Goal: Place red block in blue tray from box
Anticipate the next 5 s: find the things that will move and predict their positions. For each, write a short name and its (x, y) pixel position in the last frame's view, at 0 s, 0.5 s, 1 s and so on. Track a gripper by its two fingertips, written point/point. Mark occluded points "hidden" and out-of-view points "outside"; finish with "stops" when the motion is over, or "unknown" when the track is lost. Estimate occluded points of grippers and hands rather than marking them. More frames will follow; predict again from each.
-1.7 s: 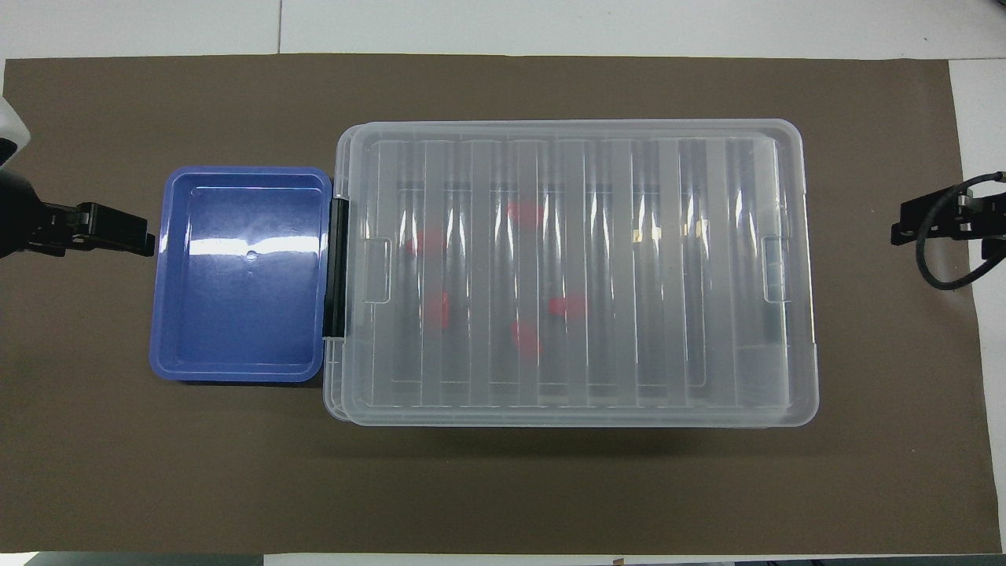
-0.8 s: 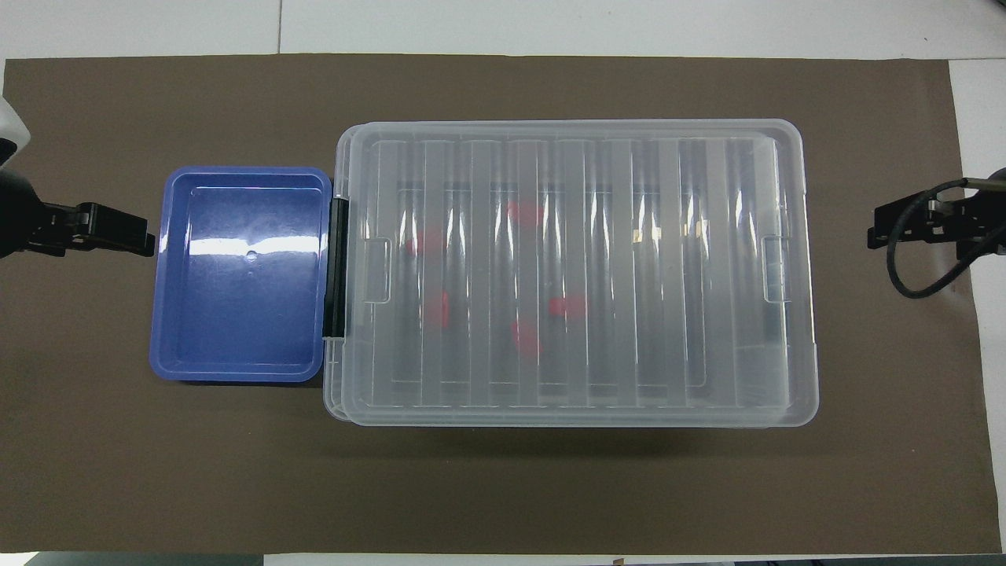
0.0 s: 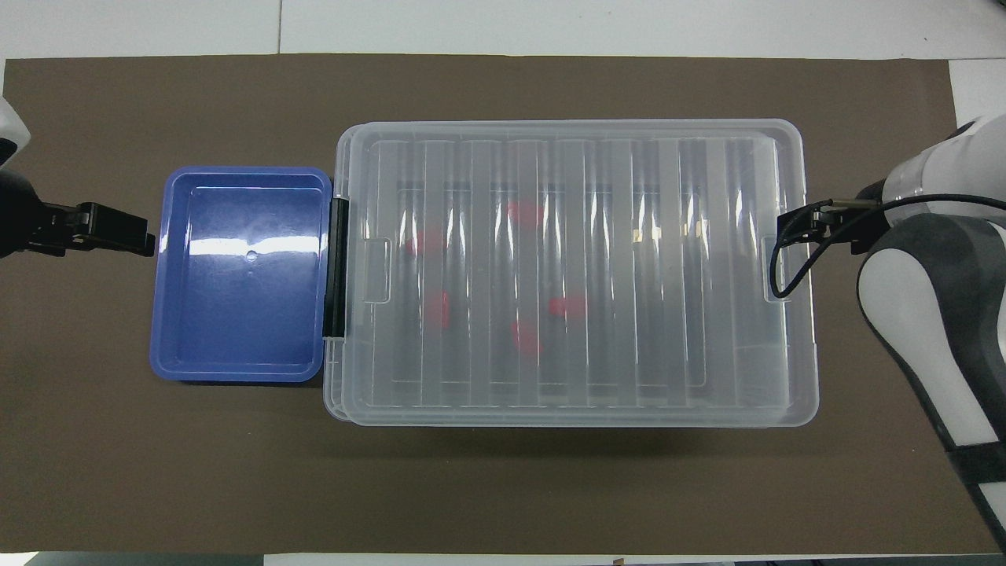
clear plastic box lid: (575, 274) (575, 274) (583, 274) (616, 274) (664, 277) (699, 278) (715, 278) (722, 278) stops
robot's left gripper: (140, 242)/(56, 243) (140, 242)/(56, 243) (140, 242)/(56, 243) (140, 243)/(56, 244) (145, 244)/(61, 245) (167, 246)/(84, 245) (286, 255)/(205, 254) (396, 287)/(322, 288) (444, 288)/(379, 289) (464, 306)/(408, 307) (467, 323)/(414, 324)
robot's right gripper: (853, 245)/(785, 239) (838, 255)/(772, 250) (854, 262)/(789, 257) (899, 263)/(835, 261) (947, 267)/(883, 267) (984, 271)/(920, 273) (997, 274)/(932, 276) outside/(943, 279) outside/(947, 260) (991, 240)/(913, 236) (986, 240)/(907, 236)

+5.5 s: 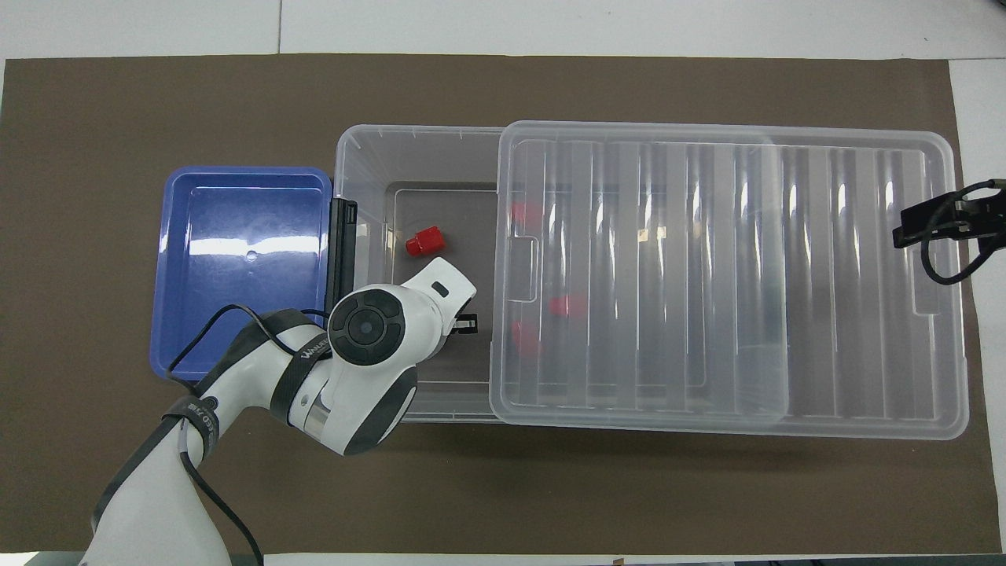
red block: hidden hidden (298, 270) (246, 242) (248, 234) (260, 240) stops
robot's left gripper: (449, 321)/(430, 322) (419, 309)/(396, 311) (321, 292)/(297, 297) (238, 265)/(215, 268) (262, 253)/(243, 255) (276, 250)/(234, 254) (238, 228)/(174, 234) (161, 214)/(82, 222) (151, 235)/(68, 243) stops
robot's right gripper: (981, 242)/(903, 238) (984, 241)/(905, 237) (980, 242)/(901, 239) (981, 242)/(901, 239) (981, 242)/(901, 239) (981, 242)/(901, 239) (981, 242)/(901, 239) (991, 233)/(912, 230) outside/(988, 239) (1002, 265)/(1001, 265) (959, 268)/(958, 268)

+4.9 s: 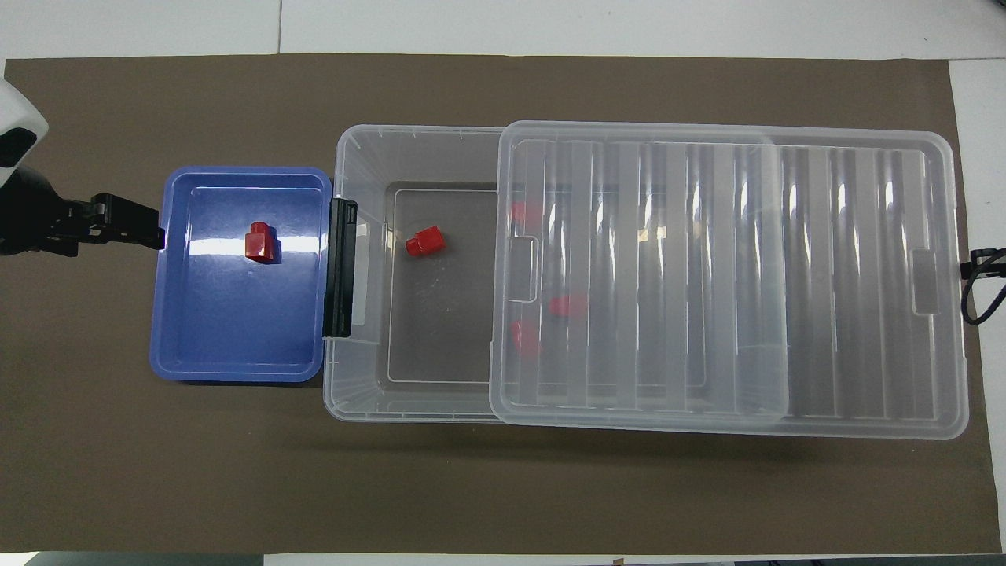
clear plastic box lid: (726, 278) (704, 277) (650, 274) (618, 274) (600, 274) (591, 274) (579, 274) stops
robot's right gripper: (969, 269)/(968, 269) (931, 260)/(931, 260) (877, 251)/(876, 251) (844, 244)/(843, 244) (824, 243)/(823, 242) (822, 243)/(821, 243) (808, 244)/(808, 244) (806, 244)/(805, 244) (822, 246)/(821, 246) (902, 257)/(899, 257) (966, 274)/(902, 261)

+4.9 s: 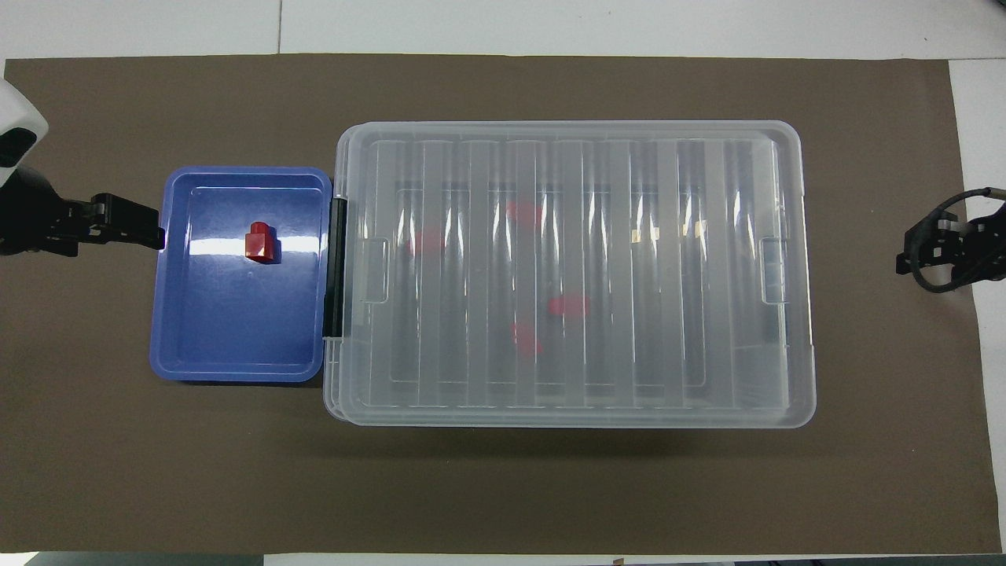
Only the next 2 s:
robot's left gripper: (151, 236)/(68, 244) (198, 250)/(112, 248) (167, 248)/(81, 251) (156, 246)/(70, 251) (156, 246)/(70, 251)
robot's right gripper: (955, 274)/(906, 264) (982, 268)/(900, 251) (991, 259)/(907, 244) stops

